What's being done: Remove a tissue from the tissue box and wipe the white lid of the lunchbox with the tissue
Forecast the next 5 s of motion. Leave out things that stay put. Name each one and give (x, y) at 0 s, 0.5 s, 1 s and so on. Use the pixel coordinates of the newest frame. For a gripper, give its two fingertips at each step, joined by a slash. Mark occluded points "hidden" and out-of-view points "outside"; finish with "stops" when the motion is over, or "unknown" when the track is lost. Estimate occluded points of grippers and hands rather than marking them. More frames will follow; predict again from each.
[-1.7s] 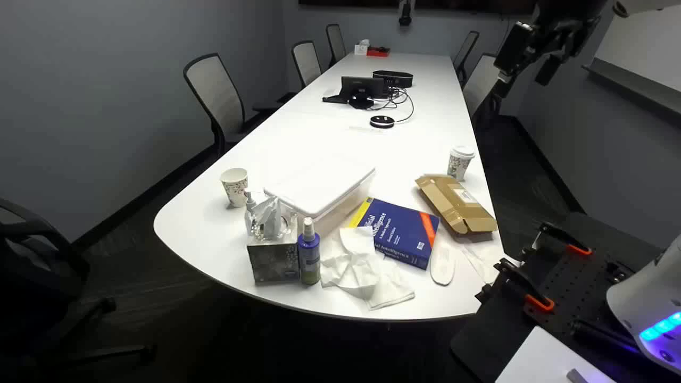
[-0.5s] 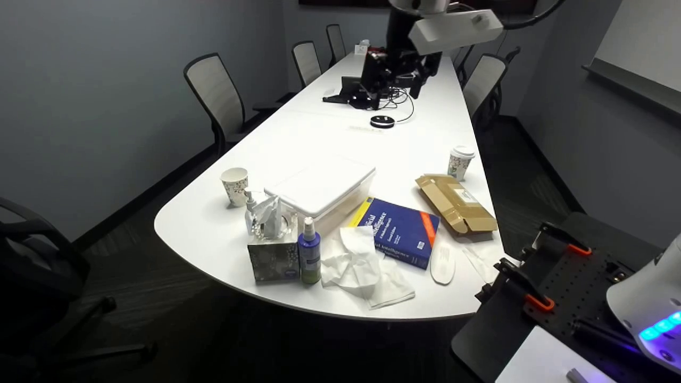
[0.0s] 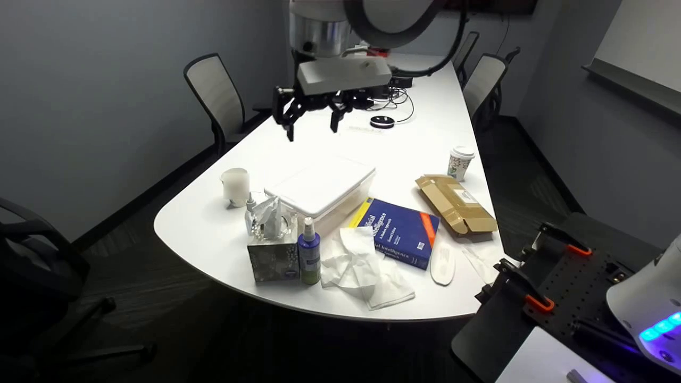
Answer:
white tissue: (270, 217) (270, 217) (270, 217) (270, 217) (270, 217) (271, 217) (273, 217) (273, 216) (269, 206) (263, 189) (263, 171)
gripper: (330, 130)/(291, 138) (277, 181)/(236, 188) (276, 191)/(240, 199) (277, 184)/(241, 192) (287, 190)/(250, 202) (292, 198)/(256, 209) (289, 208)/(272, 214) (281, 211)/(281, 211) (276, 195)/(275, 196) (260, 160)/(259, 160) (257, 126)/(256, 126)

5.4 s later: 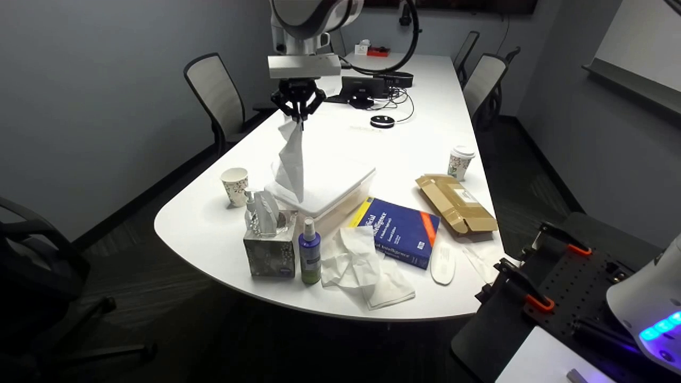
white tissue: (291, 160) (321, 184) (315, 189) (305, 192) (297, 195) (298, 193) (307, 189) (317, 184) (319, 183) (294, 196) (286, 200)
gripper: (299, 129)/(298, 129) (338, 167)/(338, 167) (338, 185)/(338, 185) (329, 197)/(328, 197) (311, 185)/(311, 185) (313, 184)/(313, 184) (324, 187)/(324, 187) (336, 183)/(335, 183) (339, 180)/(339, 180) (312, 193)/(311, 193) (305, 200)/(305, 200)

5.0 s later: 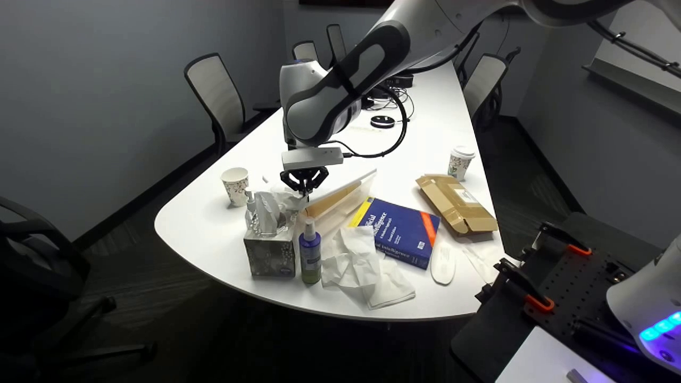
white tissue: (286, 200) (290, 194) (292, 188) (303, 185) (314, 186) (321, 186) (314, 188) (307, 189) (297, 190) (284, 191) (272, 178)
gripper: (305, 200)/(305, 200) (310, 185)/(310, 185) (314, 175)/(314, 175) (331, 165)/(331, 165) (348, 166)/(347, 166) (329, 168)/(329, 168) (312, 173)/(312, 173) (297, 179)/(296, 179) (281, 188)/(281, 188) (264, 187)/(264, 187) (252, 156)/(251, 156)

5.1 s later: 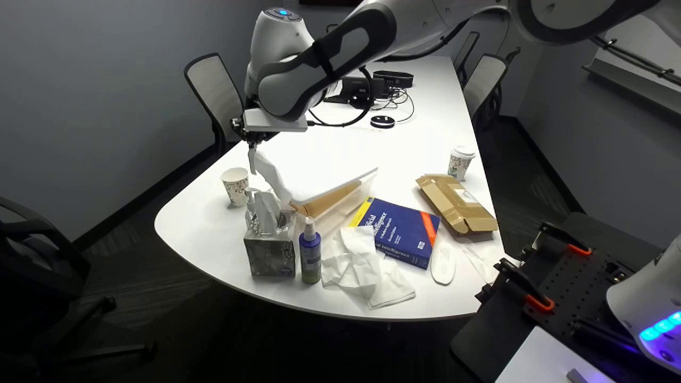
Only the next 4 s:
white tissue: (270, 176) (281, 138) (291, 119) (302, 131) (326, 170) (359, 219) (361, 238) (348, 240) (354, 242)
gripper: (251, 149)/(251, 149) (268, 102)/(268, 102) (283, 88)/(283, 88) (303, 99)/(303, 99) (325, 136)/(325, 136) (372, 197)/(371, 197) (374, 189)/(355, 193) (381, 178)/(347, 186) (381, 174)/(347, 182)

